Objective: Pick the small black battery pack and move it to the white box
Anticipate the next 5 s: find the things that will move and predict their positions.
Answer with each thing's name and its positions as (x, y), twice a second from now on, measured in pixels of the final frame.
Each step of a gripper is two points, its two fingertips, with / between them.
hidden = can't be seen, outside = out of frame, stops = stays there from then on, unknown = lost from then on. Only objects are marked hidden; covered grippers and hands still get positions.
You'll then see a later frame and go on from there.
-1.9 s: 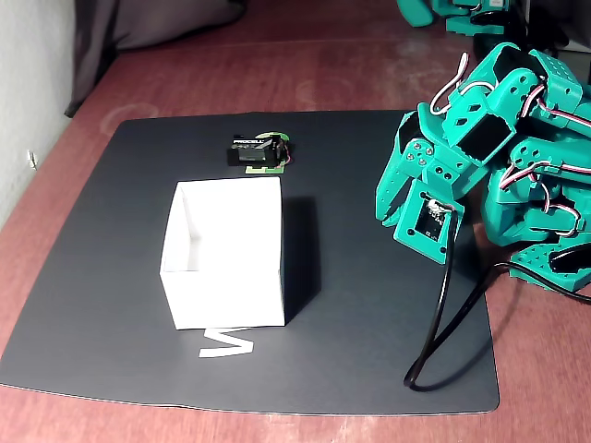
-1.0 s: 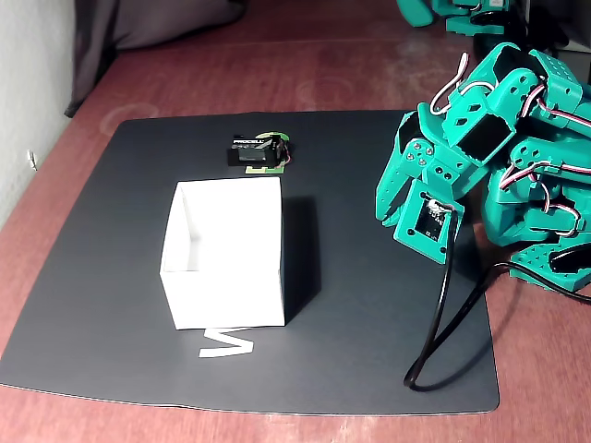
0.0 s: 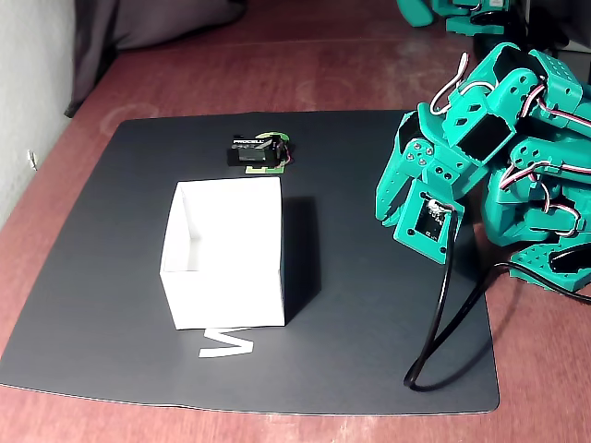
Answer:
gripper: (378, 221)/(378, 220) (378, 221)/(378, 220) (378, 221)/(378, 220) (378, 223)/(378, 223) (378, 219)/(377, 219) (343, 119)/(343, 118) (280, 35)/(280, 35) (278, 35)/(278, 35) (290, 72)/(290, 72) (260, 74)/(260, 74) (239, 92)/(239, 92)

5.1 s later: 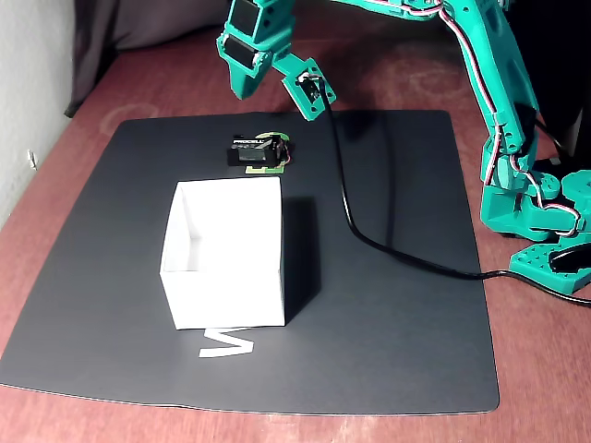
gripper: (241, 99)/(241, 99) (241, 133)/(241, 134) (246, 140)/(241, 147) (252, 135)/(237, 154) (254, 133)/(243, 154) (256, 144)/(246, 165) (266, 153)/(256, 173) (264, 159)/(250, 178) (264, 158)/(249, 177) (257, 160)/(249, 171) (256, 159)/(249, 169)

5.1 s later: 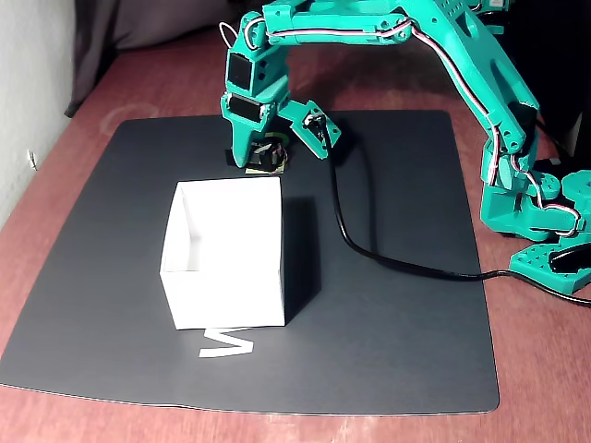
small black battery pack: (255, 155) (255, 155) (242, 145) (213, 125) (185, 105) (195, 139) (216, 188) (228, 217) (231, 220) (230, 228) (213, 246)
gripper: (256, 158)/(249, 168) (255, 157)/(248, 167) (237, 141)/(229, 151) (186, 101)/(175, 109) (167, 86)/(146, 81) (216, 150)/(192, 143) (223, 194)/(200, 189) (233, 218)/(211, 214) stops

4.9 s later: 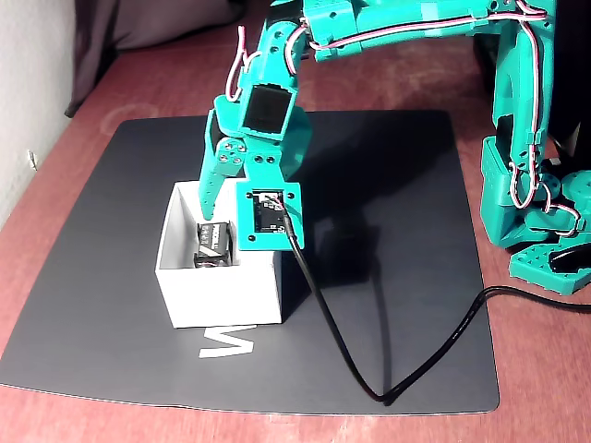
gripper: (238, 221)/(214, 218) (214, 154)/(191, 145) (279, 125)/(258, 112) (334, 158)/(317, 141) (371, 200)/(353, 186) (372, 216)/(354, 202) (372, 214)/(368, 211) (373, 214)/(372, 213) stops

